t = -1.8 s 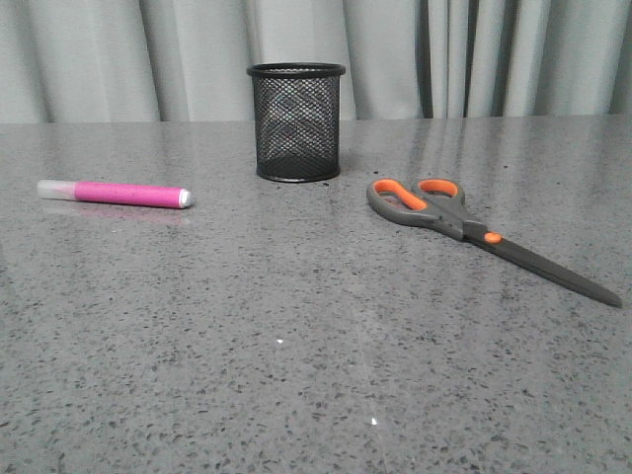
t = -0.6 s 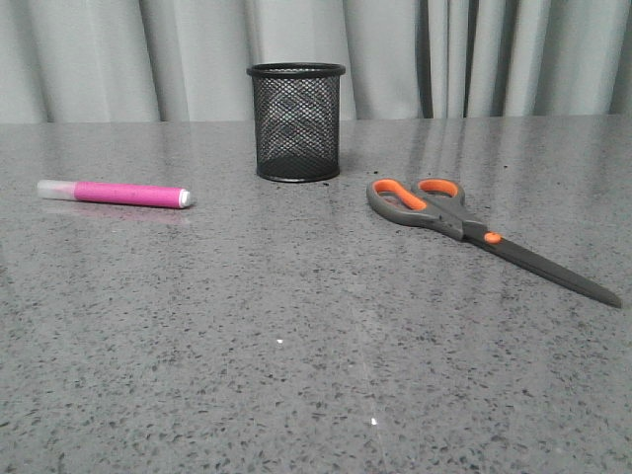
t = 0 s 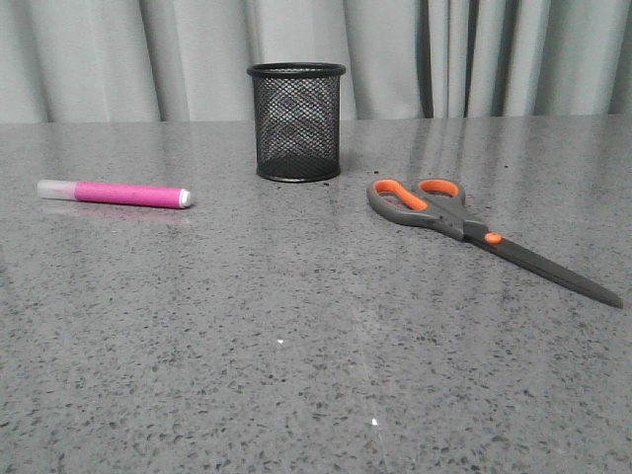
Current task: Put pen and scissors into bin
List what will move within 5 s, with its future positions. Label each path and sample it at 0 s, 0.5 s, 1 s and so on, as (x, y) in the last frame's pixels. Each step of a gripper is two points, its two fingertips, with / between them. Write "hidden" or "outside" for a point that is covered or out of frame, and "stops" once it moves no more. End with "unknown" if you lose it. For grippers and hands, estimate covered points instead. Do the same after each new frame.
pink pen: (115, 194) (115, 194) (115, 194) (115, 194) (115, 194) (115, 194) (118, 173) (123, 147) hidden (319, 21) (320, 55)
robot's left gripper: outside outside outside outside outside (77, 112)/(73, 136) (147, 196)/(133, 219) (143, 215)/(139, 221) outside outside (358, 35)/(365, 35)

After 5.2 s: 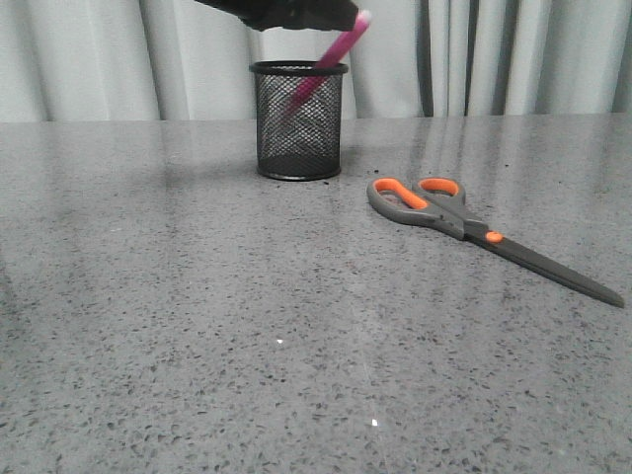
pink pen: (320, 72) (302, 103) stops
grey and orange scissors: (478, 232) (478, 232) (478, 232) (478, 232) (478, 232) (478, 232) (478, 232) (480, 229) (463, 193) (380, 99) (297, 5)
robot's left gripper: (353, 34)/(371, 35) outside outside outside outside stops
robot's right gripper: outside outside outside (553, 3)/(598, 16) (474, 145)/(521, 126) (442, 202)/(489, 179) (437, 240)/(482, 215) (448, 237)/(476, 222) (445, 184)/(465, 175) outside outside

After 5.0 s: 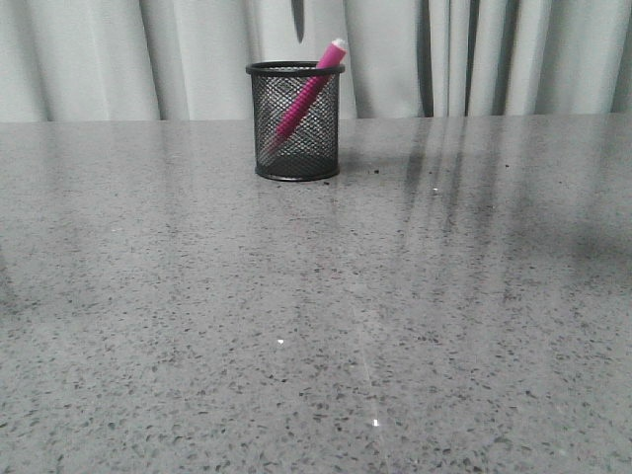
grey and orange scissors: (297, 5) (276, 21) (276, 57) (277, 60) (278, 76) stops
robot's right gripper: outside (255, 1)/outside (255, 40)/(276, 38) (250, 42)/(281, 39) outside outside outside outside stops

